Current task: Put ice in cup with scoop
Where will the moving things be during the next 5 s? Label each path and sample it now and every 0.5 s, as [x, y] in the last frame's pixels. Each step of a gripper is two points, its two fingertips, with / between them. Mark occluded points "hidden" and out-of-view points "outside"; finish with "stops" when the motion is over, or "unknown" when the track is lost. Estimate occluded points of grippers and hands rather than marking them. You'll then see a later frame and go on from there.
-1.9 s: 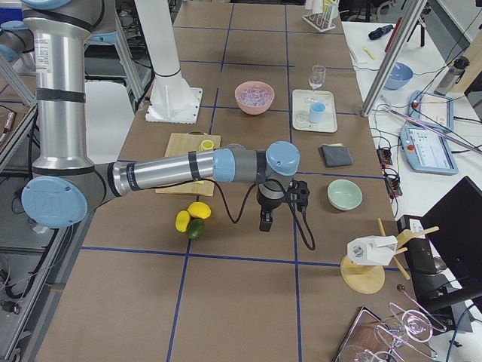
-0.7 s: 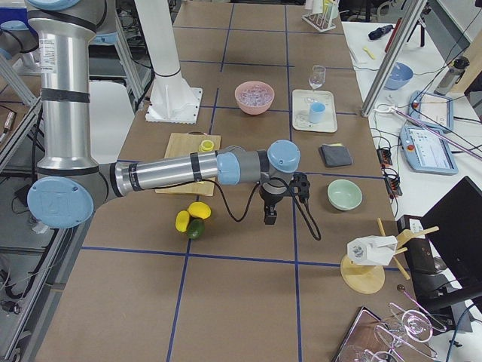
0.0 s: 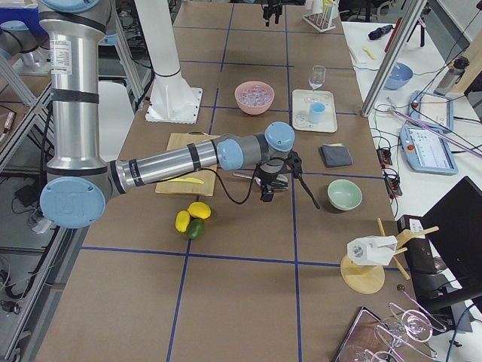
robot's left gripper: [275, 26]/[267, 28] [270, 51]/[259, 52] [262, 74]/[249, 77] [262, 81]/[247, 84] [258, 88]/[243, 88] [260, 88]/[244, 88] [263, 87]/[248, 87] stops
robot's right gripper: [258, 177]/[263, 198] [256, 168]/[262, 189] [256, 165]/[262, 186] [256, 164]/[262, 185] [253, 162]/[259, 183] [241, 160]/[243, 181] [236, 157]/[237, 176] [239, 158]/[237, 174] [238, 162]/[234, 177] [238, 169]/[234, 184] [241, 168]/[238, 182]

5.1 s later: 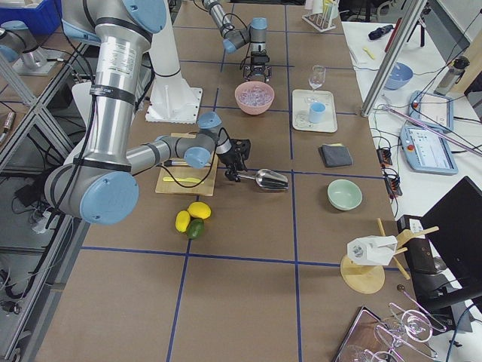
metal scoop: [268, 179] [270, 171] [271, 160] [264, 130] [261, 112] [258, 94] [256, 80] [253, 83] [251, 86] [249, 88] [248, 89]
robot's right gripper: [241, 169]/[238, 182] [240, 176]/[239, 179] [243, 157]/[243, 161] [237, 130]/[238, 134] [236, 99]/[238, 102] [238, 81]/[242, 83] [243, 80]/[247, 81] [243, 84]/[247, 84] [245, 82]/[249, 82] [243, 83]/[247, 84] [241, 86]/[245, 86]

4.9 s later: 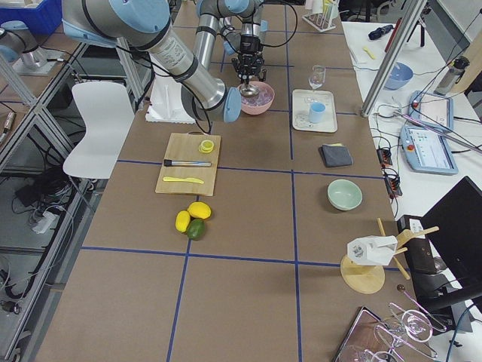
metal scoop: [248, 89] [248, 91] [248, 92] [248, 94] [250, 98] [251, 101] [252, 101] [252, 101] [252, 100] stops
robot's right gripper: [242, 85]/[246, 86] [240, 87]/[245, 87] [240, 89]/[244, 89] [236, 93]/[240, 94] [235, 101]/[239, 102] [236, 107]/[240, 108] [236, 111]/[239, 113] [235, 113]/[238, 115] [233, 116]/[237, 118] [232, 113]/[236, 115] [231, 111]/[234, 113]

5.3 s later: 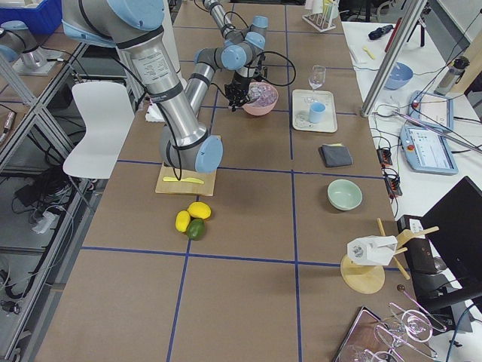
metal scoop: [251, 95] [259, 92] [279, 92] [296, 93] [307, 93] [310, 94] [310, 94] [307, 93] [303, 92] [300, 91] [298, 87]
robot's right gripper: [230, 109]/[233, 111] [235, 104]/[237, 107] [252, 103]/[254, 106] [271, 98]/[272, 101] [280, 96]/[281, 99] [282, 94]/[283, 97] [282, 93]/[283, 96] [280, 92]/[280, 95] [276, 88]/[276, 91] [272, 86]/[273, 89] [270, 82]/[270, 84]

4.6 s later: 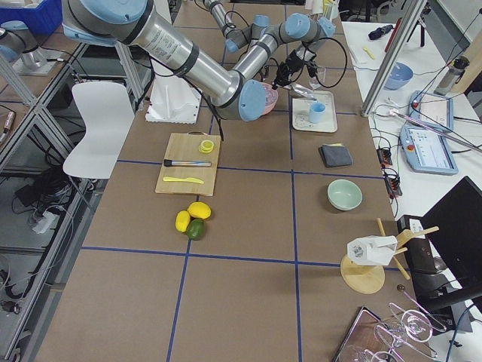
metal scoop: [299, 90] [298, 86] [299, 87] [300, 88] [301, 89] [302, 89] [300, 89] [299, 88] [295, 107] [289, 130] [284, 153]
robot's left gripper: [260, 86]/[245, 84] [260, 86]/[245, 84] [260, 86]/[245, 84] [260, 86]/[244, 84] [260, 85]/[244, 83] [260, 85]/[244, 83] [260, 85]/[244, 83] [259, 84]/[244, 83] [259, 84]/[244, 83] [260, 84]/[245, 82] [266, 78]/[251, 77]
robot's right gripper: [272, 86]/[273, 89] [270, 81]/[270, 84] [271, 80]/[271, 83] [275, 79]/[275, 82] [276, 79]/[276, 82] [275, 78]/[275, 81] [275, 79]/[276, 82] [274, 79]/[274, 82] [261, 99]/[261, 102] [254, 126]/[254, 129] [249, 151]/[249, 155]

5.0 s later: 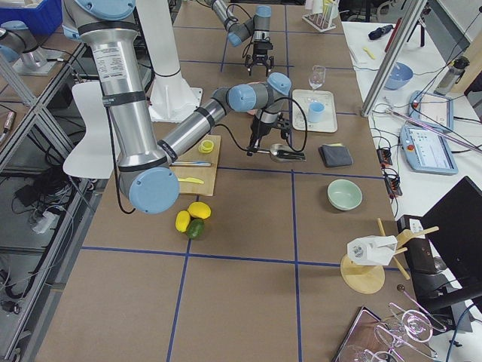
metal scoop: [284, 153] [278, 159] [272, 164] [266, 170] [265, 173] stops
robot's left gripper: [266, 78]/[250, 77] [274, 71]/[259, 72] [275, 70]/[261, 71] [275, 70]/[261, 70] [275, 70]/[261, 71] [277, 68]/[262, 69] [291, 55]/[278, 58] [301, 29]/[291, 38] [294, 7]/[289, 14] [279, 4]/[275, 8] [279, 0]/[276, 7]
robot's right gripper: [249, 151]/[249, 154] [244, 163]/[244, 166] [238, 166]/[237, 170] [235, 168]/[234, 171] [234, 168]/[234, 172] [236, 161]/[235, 175] [244, 152]/[242, 167] [262, 154]/[260, 170] [277, 167]/[275, 184] [283, 182]/[282, 201] [281, 195]/[279, 215]

